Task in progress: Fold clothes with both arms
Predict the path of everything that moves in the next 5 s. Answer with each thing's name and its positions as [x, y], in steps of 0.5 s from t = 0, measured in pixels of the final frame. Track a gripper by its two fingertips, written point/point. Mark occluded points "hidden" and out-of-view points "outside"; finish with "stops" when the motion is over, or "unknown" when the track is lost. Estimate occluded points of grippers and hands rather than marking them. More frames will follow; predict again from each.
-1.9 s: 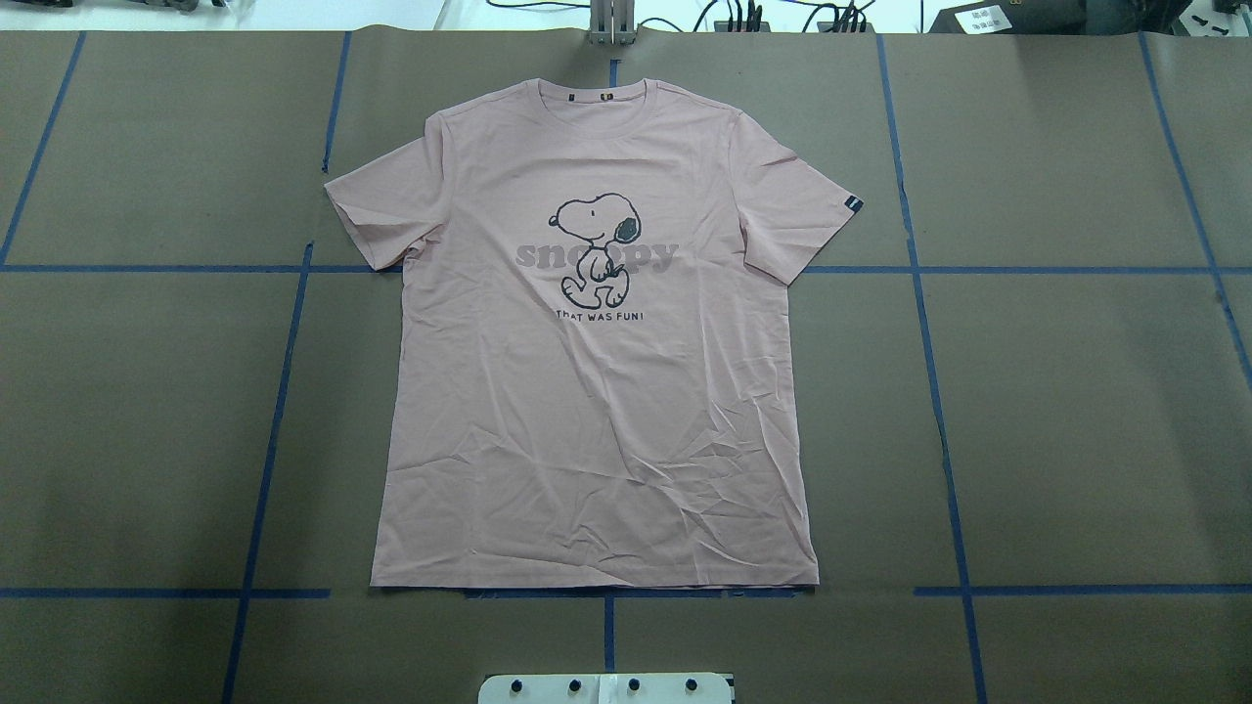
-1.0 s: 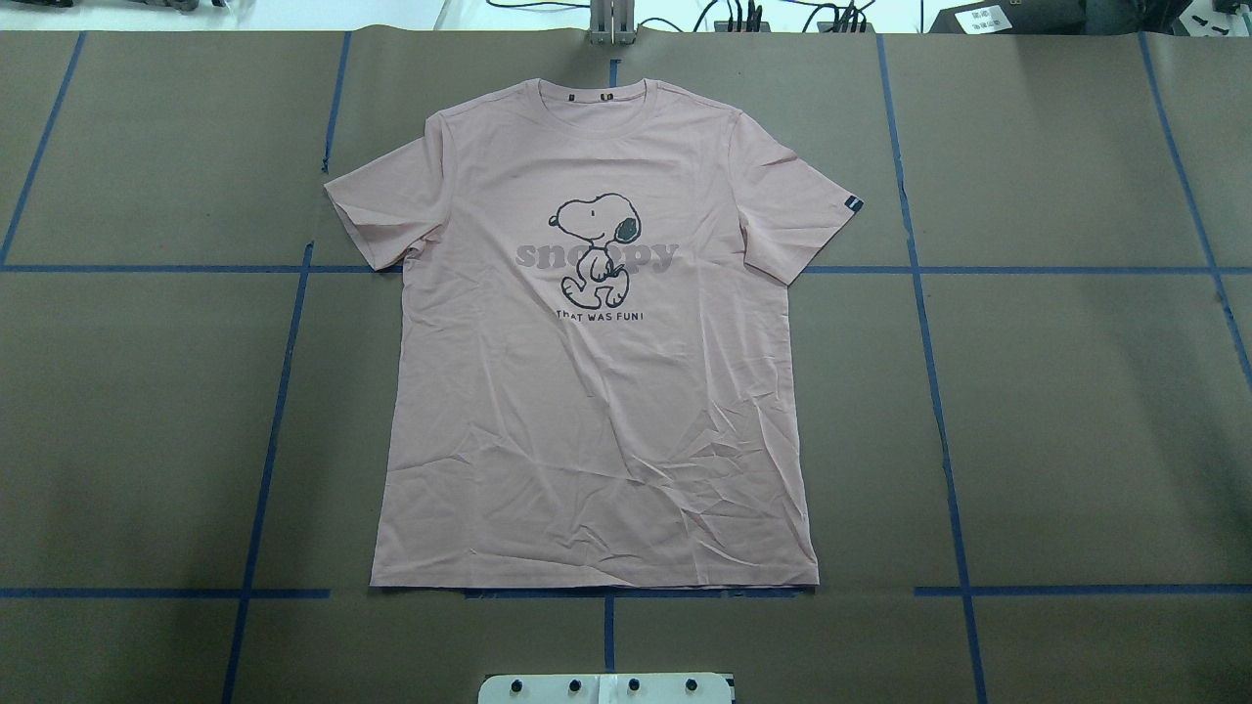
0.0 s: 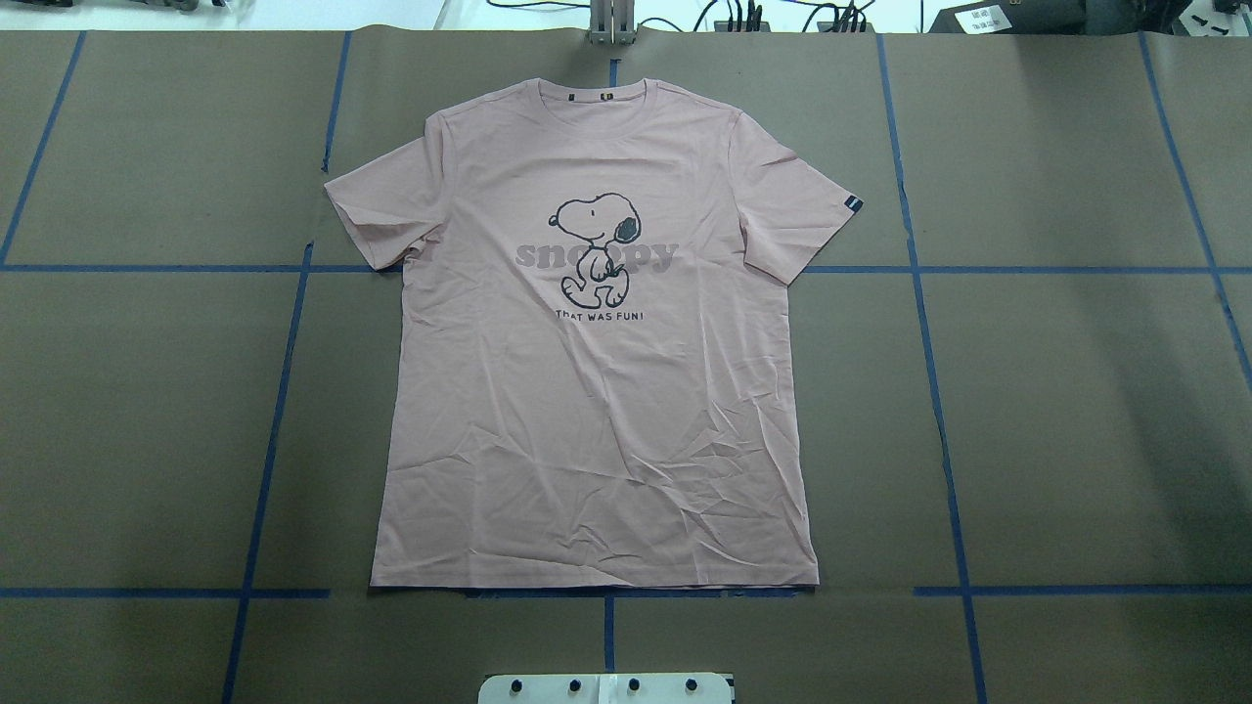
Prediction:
robot's right gripper: outside [1095, 117]/[1166, 107] [914, 128]/[972, 129] [855, 158]/[899, 162] [841, 181]/[877, 185] [836, 189]/[869, 193] [835, 198]/[868, 201] [838, 201]/[865, 203] [842, 198]/[846, 198] [791, 166]/[793, 166] [697, 177]/[700, 178]

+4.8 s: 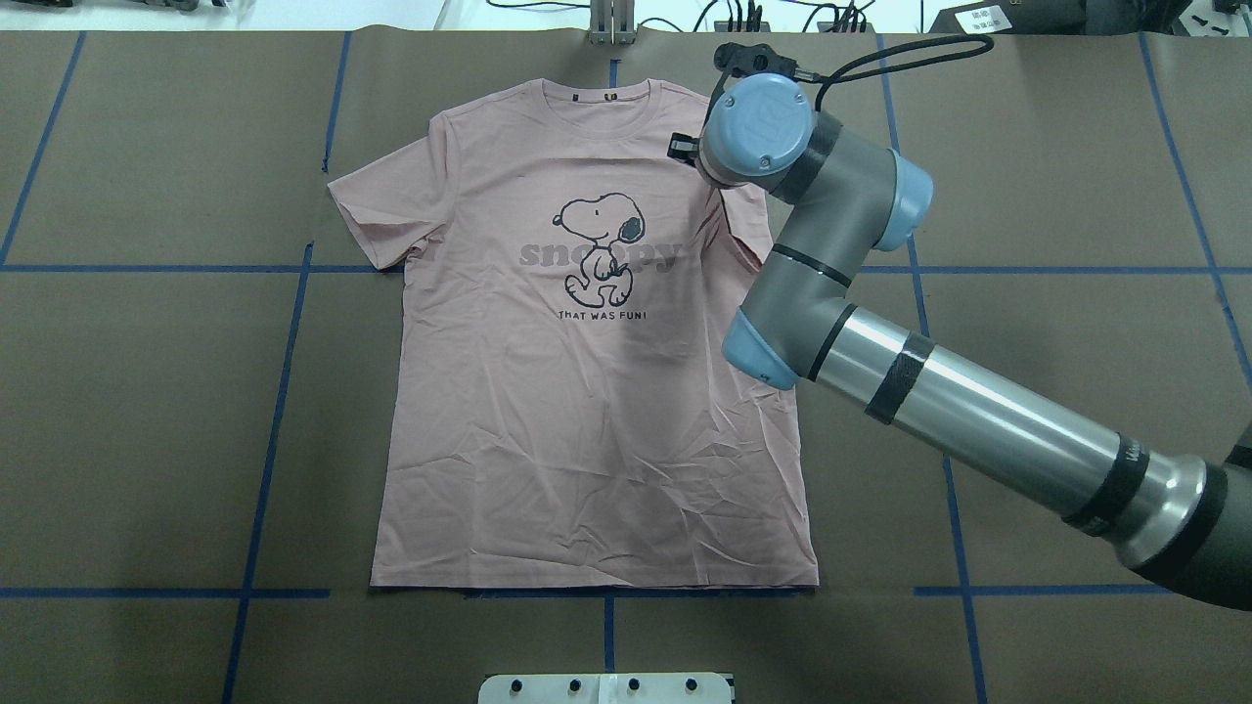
robot's left gripper: outside outside outside/[59, 148] [144, 132]/[202, 145] [250, 130]/[296, 136] [300, 159]/[340, 162] [318, 176]/[348, 179] [323, 182]/[351, 185] [335, 188]/[353, 190] [358, 180]/[359, 180] [414, 155]/[415, 155]
robot's right gripper: [717, 166]/[719, 167] [670, 179]/[706, 184] [747, 119]/[816, 118] [992, 64]/[1058, 53] [1088, 76]/[1151, 61] [1099, 87]/[1162, 72] stops

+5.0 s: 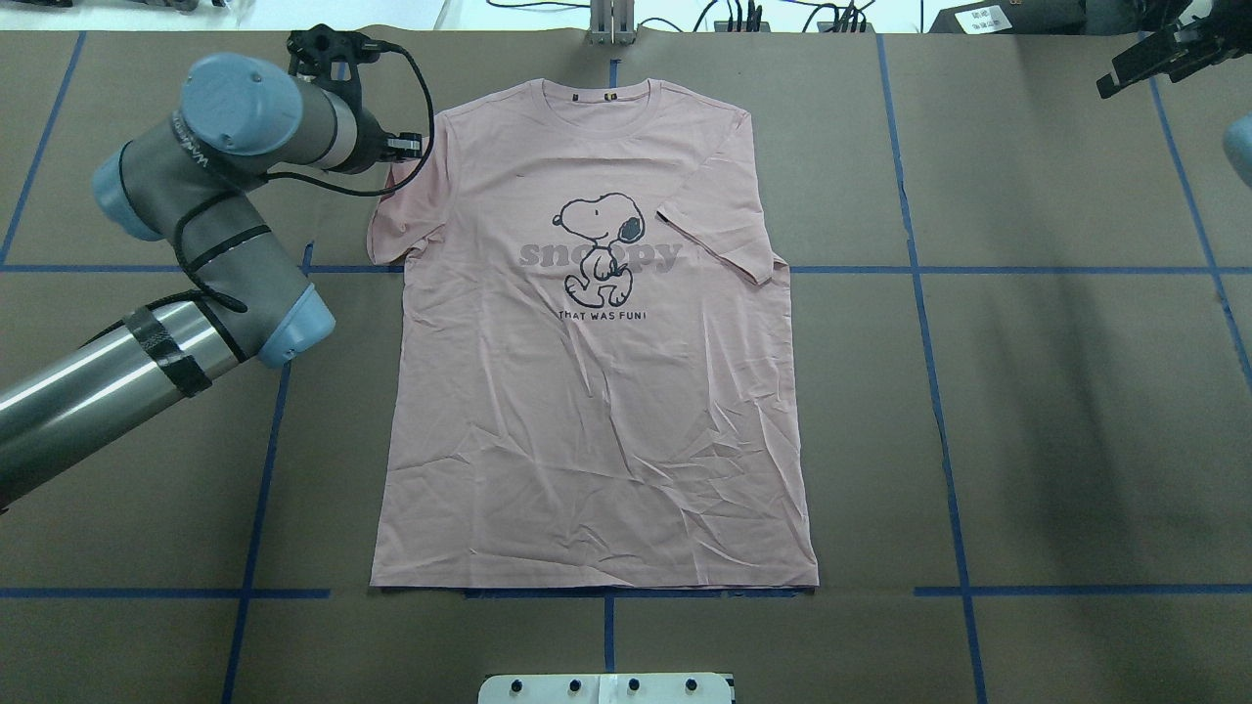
robot's left gripper: [408, 155]/[409, 155] [480, 167]/[482, 167] [493, 173]/[529, 172] [458, 194]/[528, 195] [456, 324]/[527, 330] [415, 459]/[486, 460] [361, 532]/[417, 529] [355, 563]/[404, 560] [365, 572]/[399, 570] [372, 576]/[397, 575] [383, 576]/[389, 576]
robot's right gripper: [1102, 91]/[1166, 76] [1102, 91]/[1166, 77] [1096, 94]/[1160, 80] [1002, 156]/[1070, 151] [858, 318]/[932, 326] [795, 463]/[866, 477] [786, 514]/[854, 528] stops

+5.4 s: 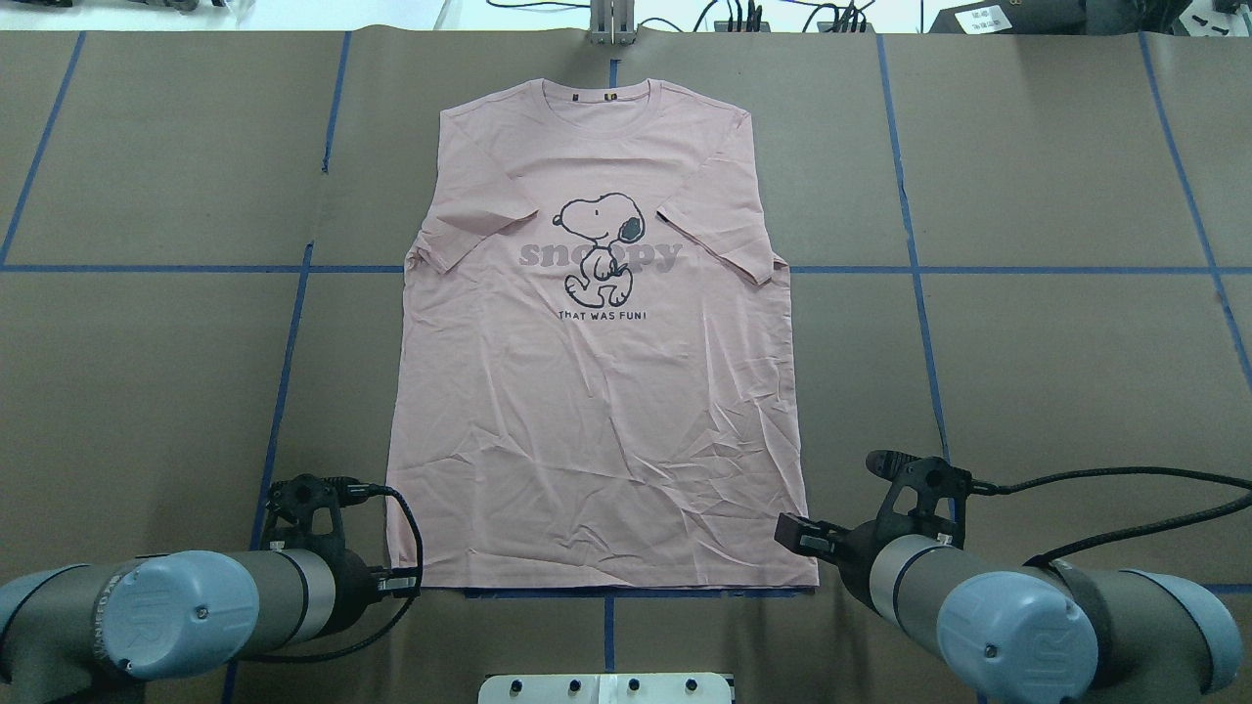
pink Snoopy T-shirt: [599, 346] [602, 346] [603, 346] [603, 346] [603, 347] [607, 352] [628, 401] [625, 372] [620, 299] [624, 281] [621, 275]
robot's left gripper: [400, 576]/[402, 576] [422, 576]/[423, 576] [428, 575]/[429, 575] [428, 575]/[429, 575] [427, 575]/[428, 575] [424, 577]/[426, 577] [383, 563]/[384, 562] [370, 426]/[372, 426] [384, 251]/[386, 251] [420, 167]/[421, 167] [428, 156]/[429, 156]
robot's right gripper: [787, 521]/[860, 539] [787, 545]/[842, 567] [775, 554]/[822, 573] [783, 555]/[828, 573] [802, 562]/[807, 564] [814, 558]/[815, 558] [881, 562]/[882, 563] [857, 461]/[859, 461] [831, 265]/[832, 266] [822, 172]/[823, 173] [795, 155]/[797, 155]

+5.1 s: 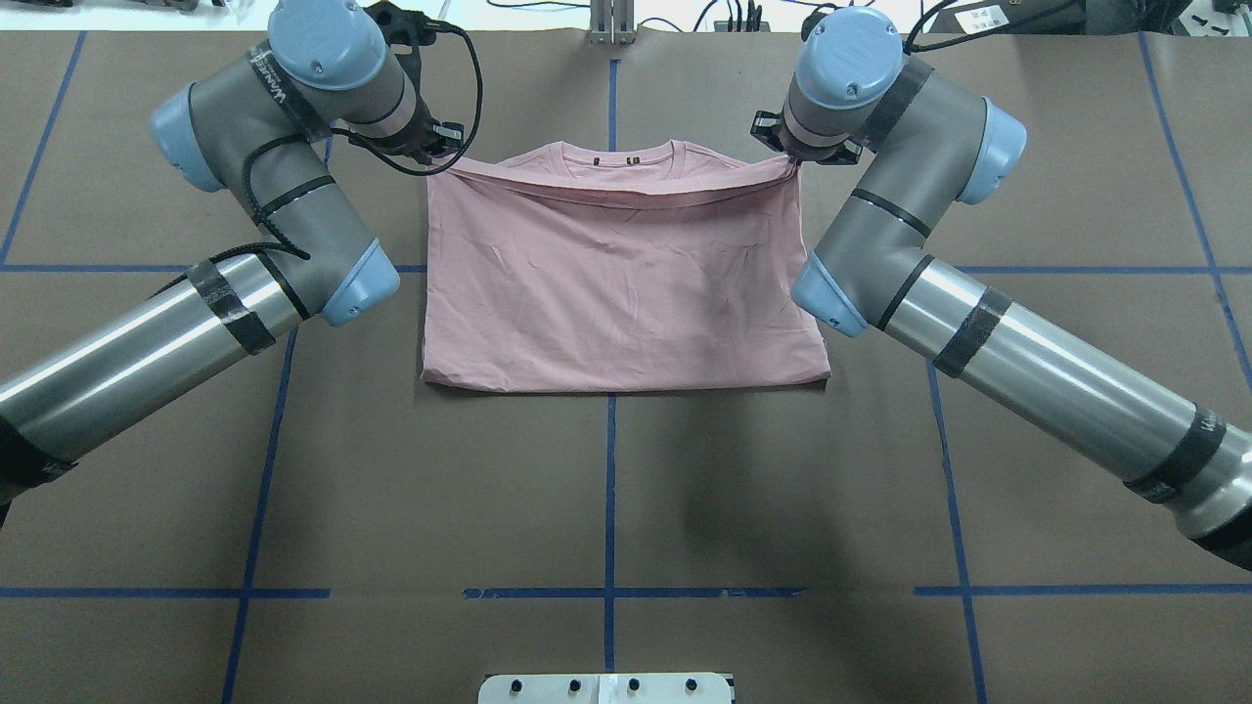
pink Snoopy T-shirt: [620, 274] [618, 273] [618, 274] [618, 274] [618, 274] [618, 274] [618, 274] [618, 274] [618, 274] [595, 263] [546, 245]
robot's left gripper: [426, 158]/[428, 158] [426, 160]/[427, 160] [402, 160]/[443, 167] [387, 232]/[453, 241] [430, 332]/[467, 332] [427, 356]/[463, 357] [416, 369]/[437, 370] [426, 385]/[445, 387] [435, 384]/[435, 384] [375, 306]/[375, 307] [325, 173]/[325, 173]
robot's right gripper: [795, 157]/[796, 157] [795, 163]/[798, 164] [769, 159]/[824, 168] [775, 185]/[844, 193] [780, 190]/[848, 197] [781, 189]/[850, 196] [782, 189]/[851, 196] stops

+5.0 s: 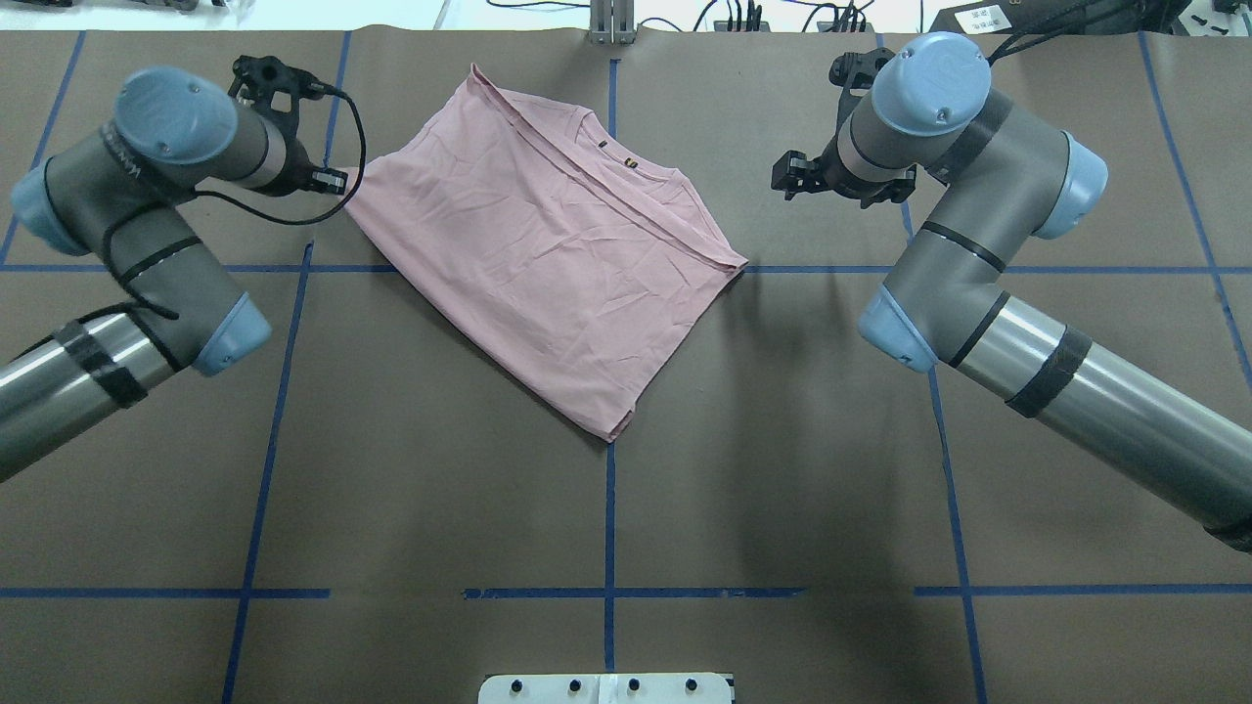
pink Snoopy T-shirt: [550, 248] [520, 219] [513, 211] stops
robot's left gripper: [323, 182]/[324, 182] [314, 90]/[317, 91] [266, 82]/[319, 102] [259, 89]/[323, 114] stops
robot's right gripper: [790, 194]/[859, 201] [788, 192]/[857, 200] [721, 182]/[781, 201] [651, 188]/[691, 205] [649, 208]/[687, 222] [650, 219]/[684, 231] [650, 223]/[682, 234] [651, 228]/[679, 238] [662, 232]/[672, 236] [656, 228]/[658, 229] [667, 237]/[669, 238]

